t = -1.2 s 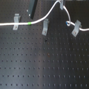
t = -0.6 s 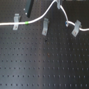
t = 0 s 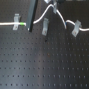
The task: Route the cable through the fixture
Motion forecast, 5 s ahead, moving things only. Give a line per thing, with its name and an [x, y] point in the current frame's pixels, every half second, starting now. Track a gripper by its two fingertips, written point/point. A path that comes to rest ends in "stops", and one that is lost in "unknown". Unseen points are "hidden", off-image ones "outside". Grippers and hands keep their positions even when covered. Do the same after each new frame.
white cable: [46, 19] [45, 20] [45, 20] [44, 21] [44, 21] [43, 22] [43, 22] [43, 22] [43, 24] [43, 25] [43, 25]
robot gripper: [55, 13]/[56, 11] [52, 15]/[52, 13] [50, 16]/[50, 14] [48, 16]/[48, 14] [44, 16]/[44, 13] [42, 16]/[42, 14] [41, 16]/[41, 14] [40, 17]/[40, 15] [40, 23]/[40, 21] [41, 25]/[41, 23] [41, 26]/[41, 23]

